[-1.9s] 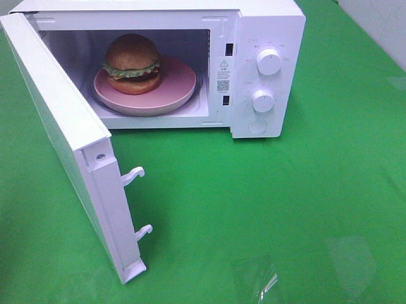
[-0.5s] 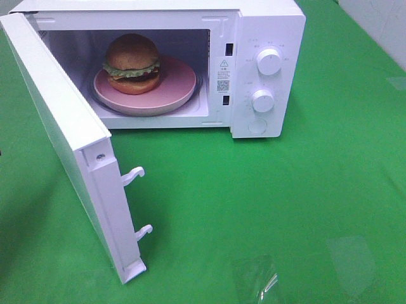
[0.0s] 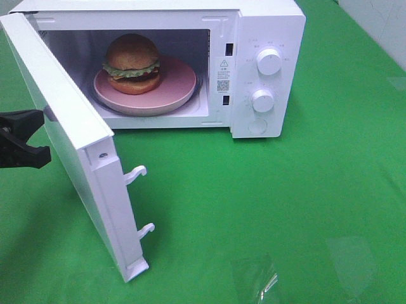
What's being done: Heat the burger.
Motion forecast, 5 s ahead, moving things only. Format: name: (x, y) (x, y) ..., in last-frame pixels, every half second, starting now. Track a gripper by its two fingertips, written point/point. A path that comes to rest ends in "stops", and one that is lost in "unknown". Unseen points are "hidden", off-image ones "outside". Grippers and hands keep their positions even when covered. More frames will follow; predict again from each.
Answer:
white microwave door: (72, 139) (125, 101) (128, 89) (130, 82) stops
left gripper: (43, 118)/(41, 115) (96, 95)/(94, 91) (146, 81)/(144, 76) (196, 72)/(193, 68) (219, 62)/(217, 58) (218, 59)/(214, 55) (242, 117)/(235, 112) (173, 143)/(167, 139) outside outside outside

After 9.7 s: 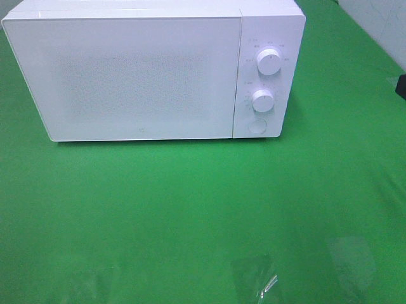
right gripper: outside (388, 83)/(405, 87) (346, 81)/(387, 89) (288, 101)/(331, 107) (255, 104)/(295, 107) (247, 97)/(285, 100) (240, 99)/(278, 101) (243, 98)/(280, 99) (251, 100)/(273, 101) (255, 94)/(270, 107) (262, 91)/(262, 111)

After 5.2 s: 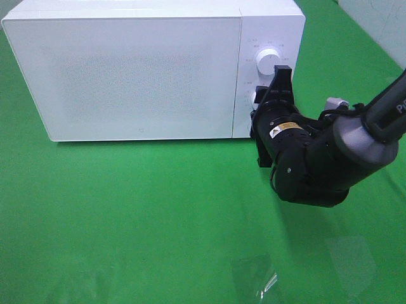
right gripper: (263, 91)/(261, 111) (262, 91)/(262, 111) (262, 86)/(265, 119) (246, 97)/(264, 122) (286, 112)/(291, 89) outside outside outside outside outside outside

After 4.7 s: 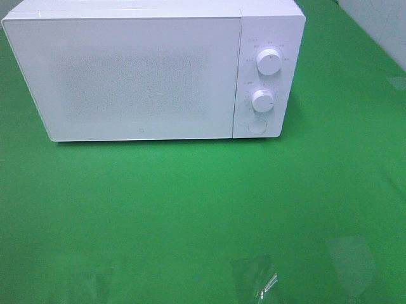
right gripper: outside outside outside outside outside outside (359, 123)/(361, 127) (296, 137)/(297, 141) (260, 137)/(261, 142) (258, 121)/(258, 125) (254, 123)/(254, 127)

